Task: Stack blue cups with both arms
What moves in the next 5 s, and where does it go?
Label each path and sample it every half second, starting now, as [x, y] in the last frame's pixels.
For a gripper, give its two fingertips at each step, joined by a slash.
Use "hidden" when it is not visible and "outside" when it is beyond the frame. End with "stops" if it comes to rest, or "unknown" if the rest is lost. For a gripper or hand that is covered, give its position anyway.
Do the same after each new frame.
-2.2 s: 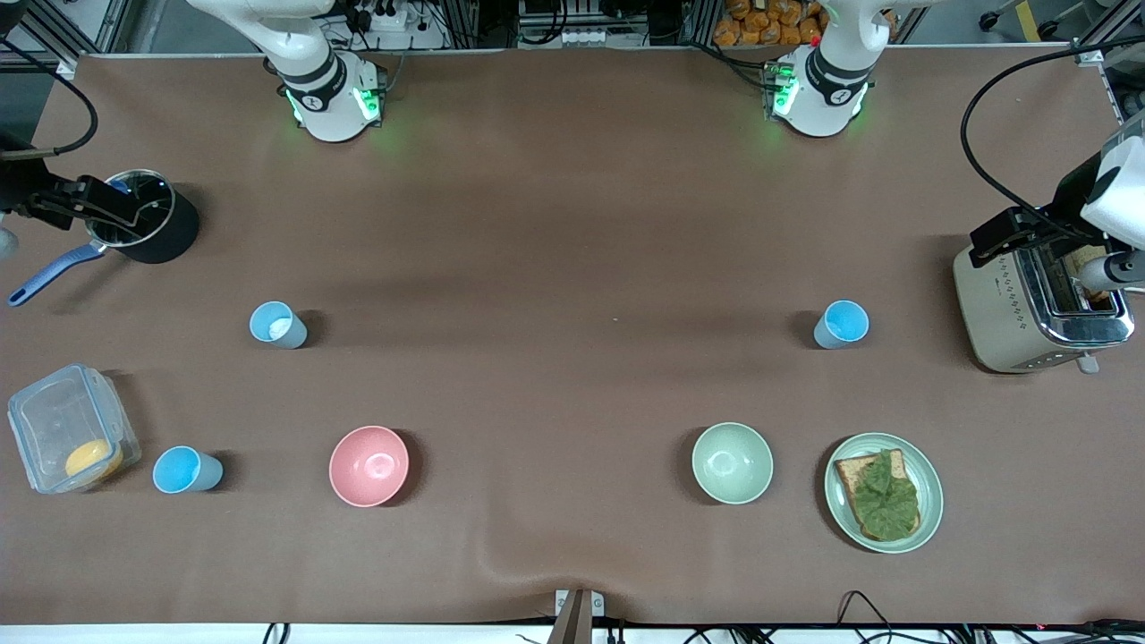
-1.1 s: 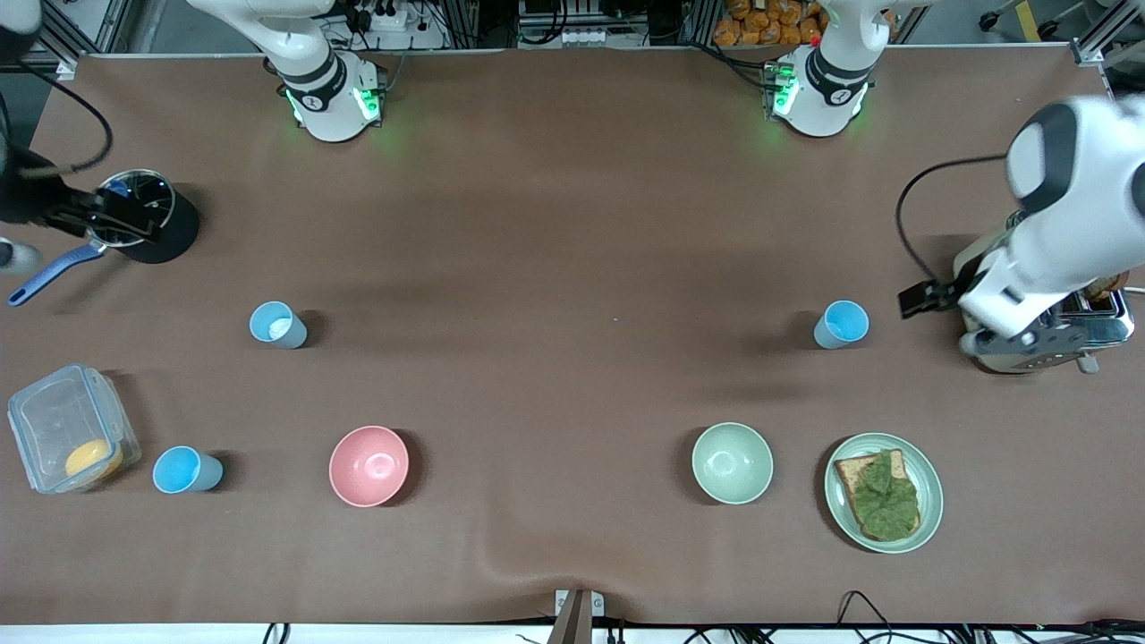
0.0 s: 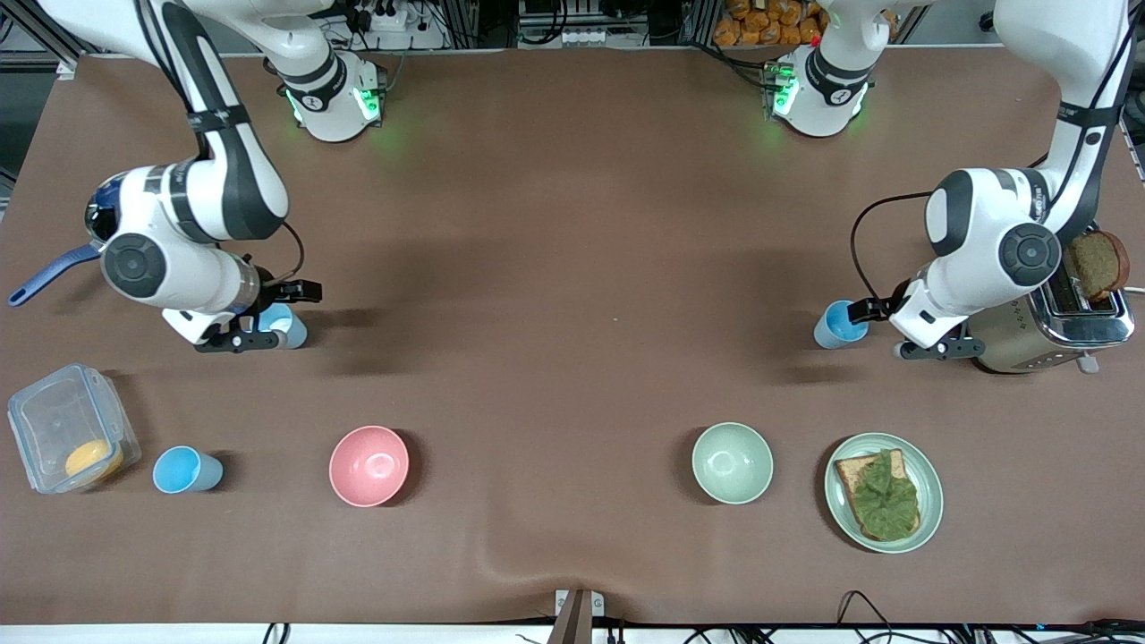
pale blue cup: [281, 326] [283, 327] [283, 327] [315, 323] [347, 318] [378, 313] hidden hidden hidden [542, 310] [542, 312]
blue cup: [841, 324] [841, 324] [837, 322] [838, 309] [840, 297] [841, 285] [846, 290] [847, 289] [777, 278] [704, 273] [630, 276]
robot's left gripper: [855, 321]/[904, 318] [843, 316]/[880, 315] [849, 318]/[857, 317] [858, 315]/[860, 315] [877, 284]/[878, 284] [864, 281]/[866, 281] [867, 286]/[869, 286] [872, 286]/[874, 286] [815, 274]/[817, 273] [720, 259]/[722, 259] [613, 262]/[614, 261]
robot's right gripper: [263, 300]/[313, 296] [269, 312]/[317, 309] [274, 316]/[318, 312] [291, 317]/[300, 317] [292, 322]/[293, 322] [391, 306]/[393, 306] [516, 304]/[518, 304] [552, 308]/[553, 308] [545, 304]/[577, 316] [428, 306]/[479, 323] [281, 310]/[337, 318]

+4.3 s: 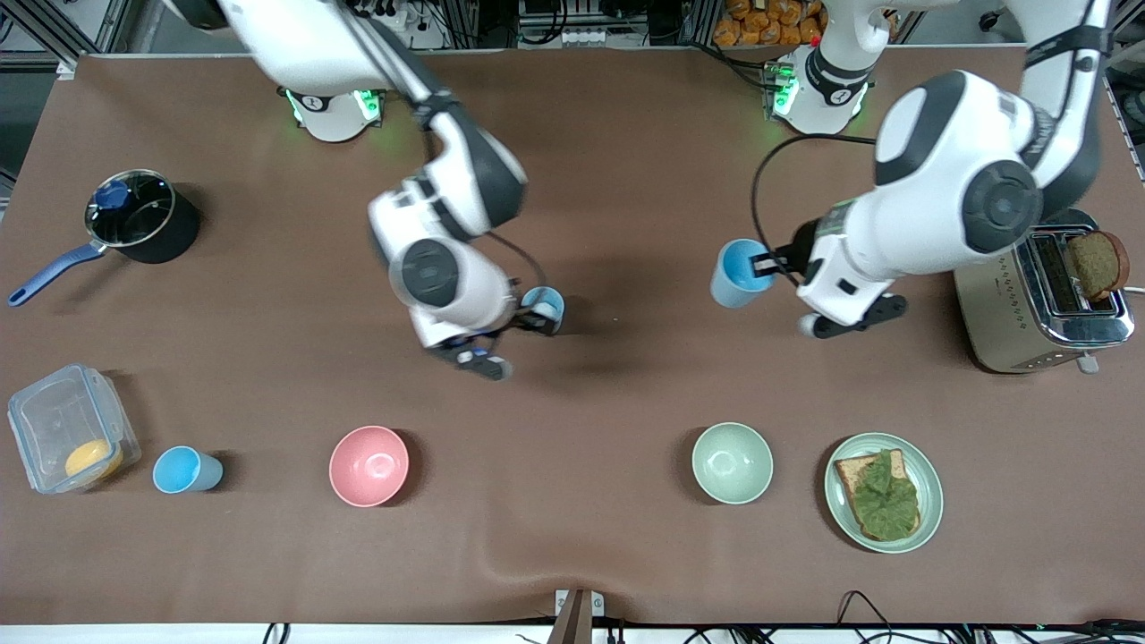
blue cup: [741, 272] [666, 275] [592, 278] [553, 284] [546, 293] [540, 302] stops
robot's left gripper: [762, 266]/[764, 265] [664, 258]/[666, 257] [584, 264]/[585, 264] [557, 268]/[559, 267] [552, 283]/[554, 282] [545, 295]/[558, 285] [639, 340]/[682, 306] [818, 323]/[878, 299] [903, 280]/[977, 274] [930, 257]/[1003, 255] [946, 239]/[1020, 236]
robot's right gripper: [495, 307]/[544, 325] [354, 307]/[408, 318] [200, 300]/[258, 306] [79, 245]/[146, 251] [55, 245]/[125, 249] [51, 263]/[122, 267] [58, 268]/[129, 271] stops

